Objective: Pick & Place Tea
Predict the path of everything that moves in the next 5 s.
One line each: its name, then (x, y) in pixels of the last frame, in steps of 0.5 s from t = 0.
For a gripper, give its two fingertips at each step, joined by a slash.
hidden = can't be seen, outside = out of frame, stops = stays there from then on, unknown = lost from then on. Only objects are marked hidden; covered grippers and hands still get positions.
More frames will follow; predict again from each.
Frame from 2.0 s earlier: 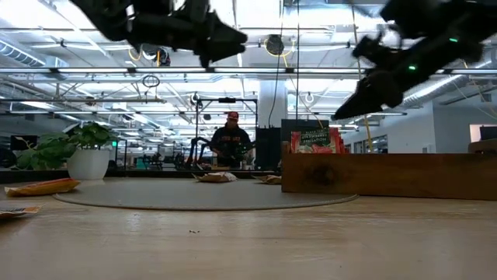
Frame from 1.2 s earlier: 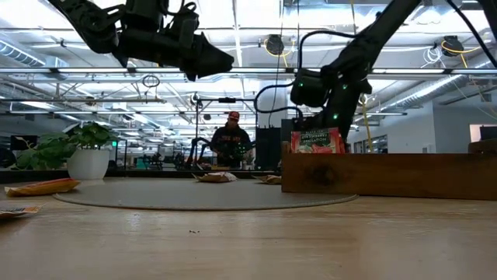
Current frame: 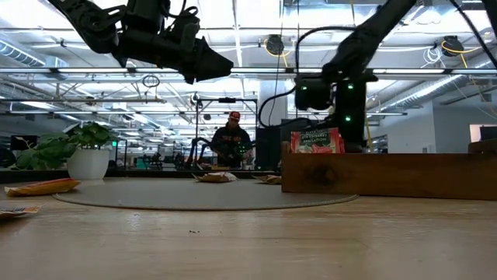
red strawberry tea packet: hidden (314, 106) (299, 106) (291, 89) (286, 79) (281, 67) (285, 71) (299, 103) (314, 135) (315, 138) (316, 140)
robot's left gripper: (233, 72)/(235, 66) (237, 74)/(240, 63) (279, 75)/(286, 60) (282, 82)/(290, 68) (287, 74)/(288, 72) (280, 53)/(280, 53) (303, 59)/(303, 59) (316, 98)/(316, 98) (318, 125)/(318, 125) (319, 144)/(319, 144) (318, 139)/(318, 141)
robot's right gripper: (362, 195)/(362, 195) (314, 115)/(314, 115) (301, 110)/(301, 110) (292, 91)/(292, 91) (292, 92)/(292, 92) (306, 107)/(309, 107) (333, 64)/(336, 67) (337, 73)/(340, 77) stops

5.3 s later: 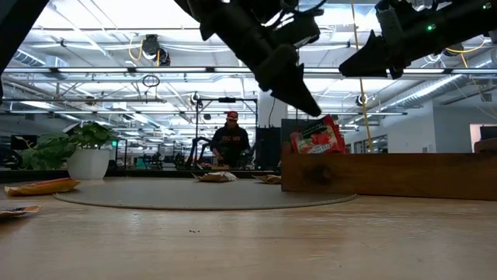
red strawberry tea packet: (317, 142) (317, 142) (318, 148) (322, 149) (319, 149) (312, 145) (308, 144) (304, 148) (302, 151) stops
red strawberry tea packet: (318, 154) (318, 154) (318, 154) (323, 154) (321, 154) (313, 154) (308, 154) stops
wooden tea box: (397, 173) (397, 173) (397, 173) (402, 173) (398, 173) (388, 173) (383, 173) stops
round grey placemat: (206, 193) (206, 193) (206, 193) (207, 193) (201, 194) (189, 195) (182, 196) stops
yellow-orange tea packet: (43, 187) (43, 187) (43, 187) (45, 187) (36, 189) (24, 189) (19, 190) stops
brown tea packet: (211, 178) (211, 178) (211, 178) (211, 178) (205, 178) (194, 178) (189, 178) stops
tan tea packet: (270, 180) (270, 180) (270, 180) (272, 180) (268, 180) (260, 180) (256, 180) stops
robot's left gripper: (320, 113)/(322, 114) (310, 111)/(309, 112) (318, 148)/(318, 148) (321, 169)/(321, 169) (313, 182)/(313, 182) (310, 140)/(310, 141) (334, 119)/(334, 119) (324, 161)/(324, 161) (331, 153)/(331, 154) (332, 127)/(332, 128) (316, 156)/(316, 156)

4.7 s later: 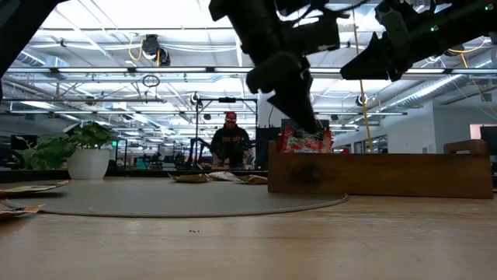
red strawberry tea packet: (303, 149) (299, 152) (289, 155) (290, 155) (286, 154) (290, 152) (290, 152) (278, 152) (271, 152) (297, 151) (296, 150)
red strawberry tea packet: hidden hidden (472, 189) (472, 189) (472, 189) (472, 189) (472, 189) (472, 189) (459, 187) hidden (455, 185)
red strawberry tea packet: (307, 154) (304, 154) hidden hidden (284, 155) (285, 155) (285, 155) (277, 154) (272, 154) (296, 153) (294, 153)
wooden tea box: (379, 173) (379, 173) (357, 173) (364, 173) (356, 173) (356, 173) (356, 173) (345, 173) (335, 173) (363, 173) (354, 173)
round grey placemat: (182, 196) (182, 196) (173, 195) (172, 197) (167, 198) stops
yellow-orange tea packet: (19, 190) (19, 190) (14, 192) (8, 193) stops
brown tea packet: (189, 178) (189, 178) (175, 178) stops
tan tea packet: (256, 180) (256, 180) (245, 180) stops
robot's left gripper: (316, 133)/(316, 133) (314, 174)/(314, 174) (302, 177)/(302, 178) (307, 182)/(307, 183) (314, 142)/(314, 144) (321, 96)/(321, 96) (325, 54)/(325, 52) (323, 56)/(324, 55) (321, 58)/(322, 57) (318, 70)/(318, 69) (318, 70)/(318, 69)
robot's right gripper: (338, 78)/(340, 81) (338, 79)/(341, 82) (338, 79)/(340, 82) (338, 79)/(340, 82) (338, 79)/(340, 82) (349, 95)/(350, 97) (422, 168)/(430, 166) (460, 209)/(470, 202) outside (485, 201)/(485, 200) (439, 185)/(439, 185)

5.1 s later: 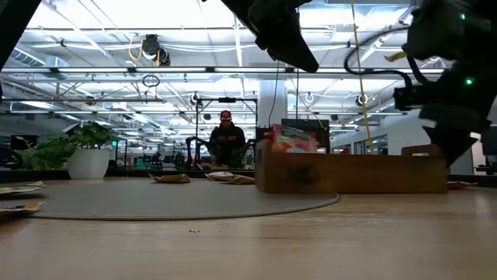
red strawberry tea packet: (294, 149) (273, 149) stops
red strawberry tea packet: (455, 185) (454, 185) (450, 185) (445, 184) (424, 167) (353, 102) (329, 82) (326, 84) (322, 80) (322, 80) (297, 70)
red strawberry tea packet: (292, 153) (278, 152) stops
wooden tea box: (351, 173) (338, 173) stops
robot's left gripper: (318, 70)/(318, 69) (318, 70)/(318, 69) (318, 70)/(318, 69) (318, 70)/(318, 69) (317, 69)/(317, 67) (320, 62)/(321, 60) (319, 60)/(322, 57) (311, 69)/(316, 65) (314, 80)/(331, 66) (322, 76)/(323, 75) (299, 61)/(299, 61)
robot's right gripper: (427, 183)/(427, 183) (425, 176)/(425, 175) (438, 198)/(450, 193) (473, 223)/(479, 220) (426, 187)/(426, 187) (336, 98)/(336, 98) (320, 91)/(320, 91) (323, 93)/(323, 93) (318, 87)/(318, 87) (318, 88)/(319, 87) (318, 95)/(319, 99)

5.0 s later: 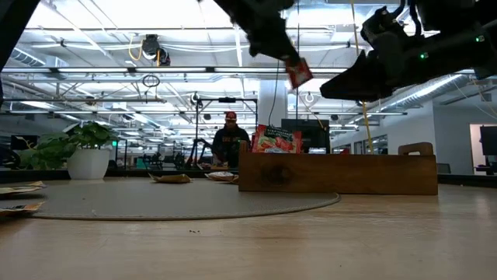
red strawberry tea packet: (297, 70) (279, 95) (278, 119) (272, 131) (268, 148) (266, 150) stops
robot's left gripper: (299, 61)/(299, 61) (281, 90)/(281, 90) (277, 116)/(277, 116) (273, 128)/(272, 128) (271, 151)/(270, 151) (271, 154)/(268, 152) (272, 153)/(268, 150) (281, 115)/(279, 112) outside (212, 3)/outside (178, 47)/(178, 40)
robot's right gripper: (318, 95)/(319, 99) (343, 56)/(341, 68) (358, 71)/(355, 83) (358, 72)/(355, 84) (358, 73)/(355, 84) (358, 74)/(355, 85) (358, 74)/(355, 85) (358, 76)/(355, 87) (358, 81)/(355, 91) (359, 81)/(356, 93) (359, 83)/(356, 96)

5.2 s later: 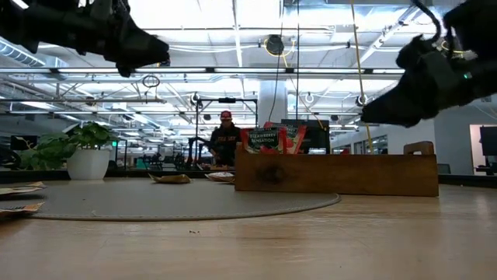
beige tea packet with dark label: hidden hidden hidden hidden hidden hidden hidden hidden hidden (327, 110) (340, 143)
robot's right gripper: (358, 115)/(357, 122) (307, 109)/(308, 110) (297, 137)/(301, 137) (283, 163)/(289, 167) (285, 174)/(293, 177) (281, 177)/(288, 179) (286, 188)/(291, 189) (286, 174)/(286, 174) (298, 101)/(298, 101) (337, 113)/(337, 113) (338, 140)/(338, 140)

